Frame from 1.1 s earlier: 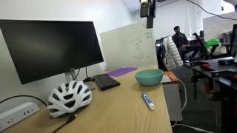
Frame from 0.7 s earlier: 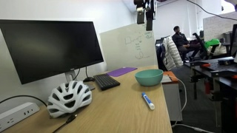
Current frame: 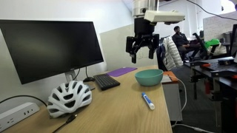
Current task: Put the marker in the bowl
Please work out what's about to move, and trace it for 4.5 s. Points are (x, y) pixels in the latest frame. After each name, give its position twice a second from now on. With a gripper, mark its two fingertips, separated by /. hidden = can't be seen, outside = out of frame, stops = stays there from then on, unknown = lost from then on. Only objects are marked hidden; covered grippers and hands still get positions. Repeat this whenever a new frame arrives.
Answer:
blue and white marker: (148, 101) (148, 101) (148, 101) (145, 102) (140, 100) (139, 92) (141, 79) (145, 69) (151, 68) hidden
gripper: (150, 58)/(134, 62) (154, 84)/(135, 89) (153, 100)/(137, 104) (146, 102)/(142, 103) (144, 102)/(140, 103) (134, 82)/(130, 82) (136, 71)/(133, 72) (146, 67)/(143, 68) (152, 67)/(147, 68) (149, 59)/(136, 60)

